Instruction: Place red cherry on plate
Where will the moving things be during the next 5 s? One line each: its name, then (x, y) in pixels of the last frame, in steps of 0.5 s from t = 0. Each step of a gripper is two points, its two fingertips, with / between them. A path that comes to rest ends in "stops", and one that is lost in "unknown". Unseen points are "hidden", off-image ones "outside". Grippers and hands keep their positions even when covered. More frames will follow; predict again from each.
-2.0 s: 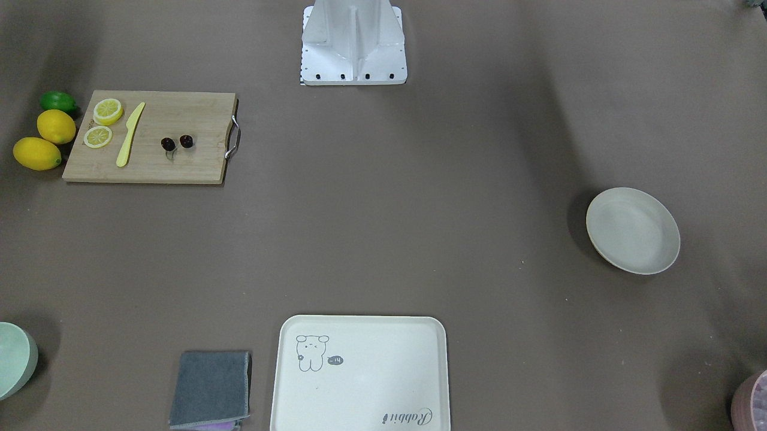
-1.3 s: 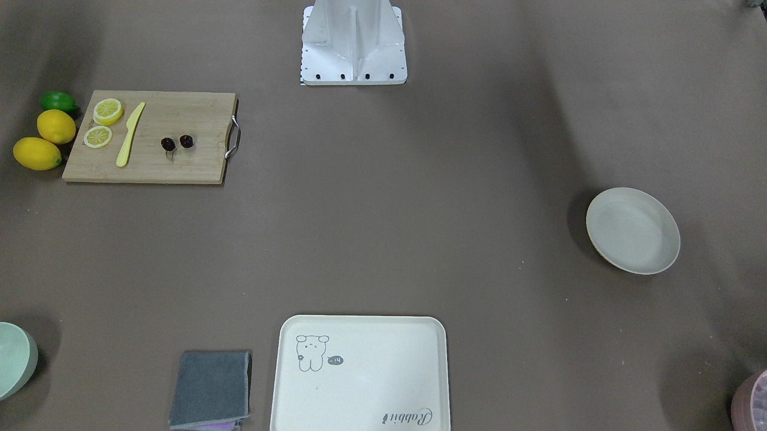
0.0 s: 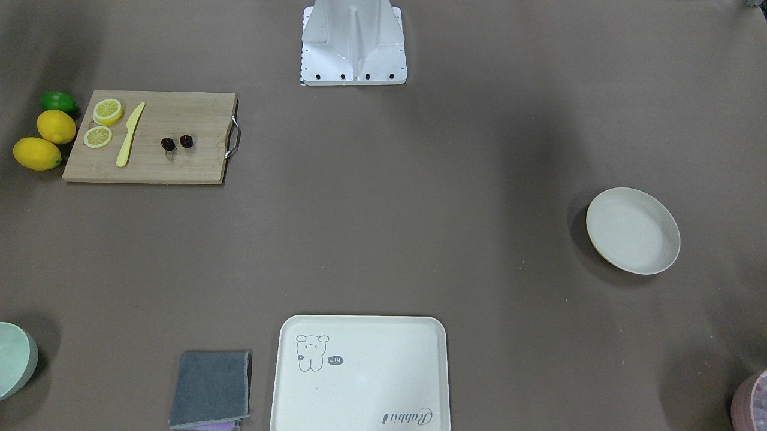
round cream plate: (633, 231) (633, 231) (630, 227) (627, 223) (624, 219) (594, 209) (556, 198) (519, 187) (465, 190) (410, 194) (356, 197)
robot's left gripper: outside (737, 224)/(699, 217) (695, 230)/(659, 222) (681, 231)/(656, 225) (665, 228)/(660, 227) (664, 215)/(662, 214) (662, 191)/(660, 190) (570, 183)/(568, 182) (465, 176)/(463, 176) (412, 182)/(410, 182) (395, 195)/(393, 195)

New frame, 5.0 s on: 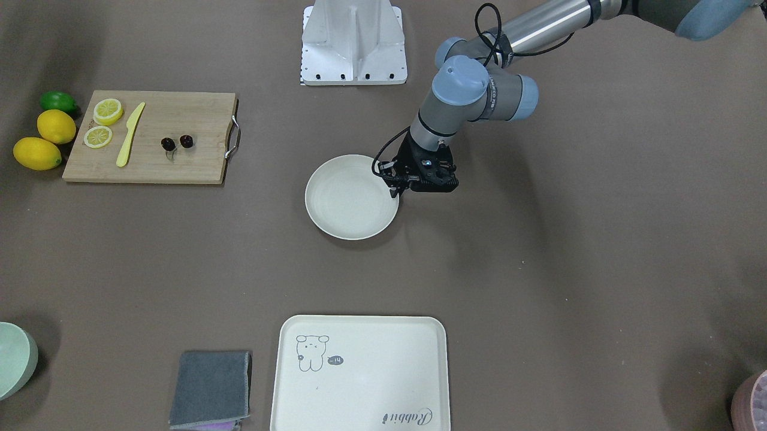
robot's left gripper: (395, 196)/(393, 195) (408, 195)/(386, 194) (479, 192)/(440, 189) (616, 198)/(572, 190) (758, 186)/(711, 174) outside/(761, 145) outside/(765, 141) stops
robot's right gripper: outside outside outside outside outside outside outside (52, 96)/(9, 106) (124, 124)/(83, 130) (167, 136)/(130, 139) (198, 137)/(162, 140)

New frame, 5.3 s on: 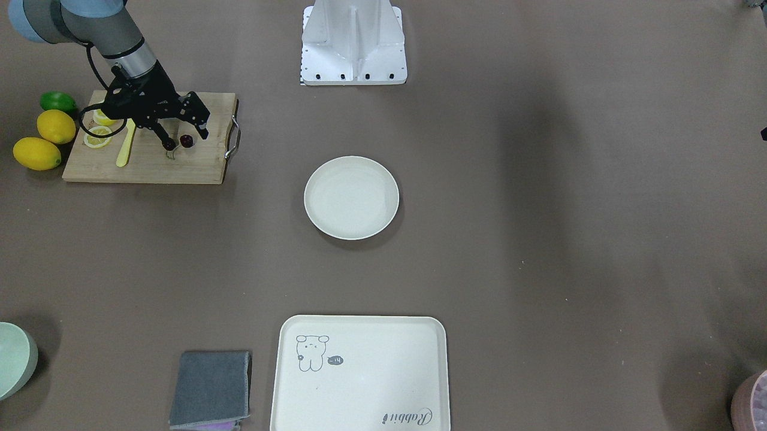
pair of dark red cherries: (177, 145) (178, 146) (179, 146) (180, 147) (181, 148) (183, 149) (184, 150) (193, 147) (203, 144) (224, 142) (270, 143)
robot's right gripper: (205, 138)/(169, 141) (212, 136)/(175, 139) (220, 137)/(184, 139) (210, 144)/(173, 145) (208, 147)/(171, 147) (213, 146)/(177, 147) (209, 149)/(184, 149) (201, 150)/(191, 150) (197, 147)/(187, 147) (244, 136)/(232, 135) (296, 134)/(284, 134)

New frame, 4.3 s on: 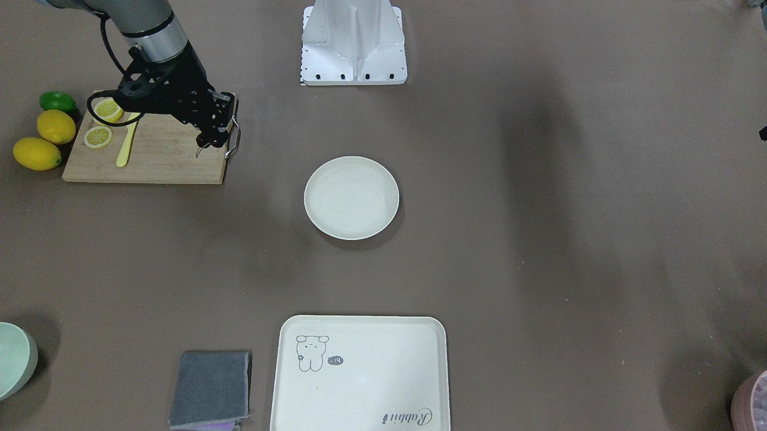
pair of dark red cherries: (210, 141) (256, 143) (302, 144) (330, 152) (338, 167) (346, 183) stops
robot's right gripper: (227, 140)/(216, 139) (278, 132)/(266, 132) (330, 136)/(318, 136) (343, 151)/(332, 150) (346, 154)/(333, 152) (358, 152)/(320, 148) (292, 168)/(247, 163) (181, 180)/(127, 175) (40, 168)/outside outside outside

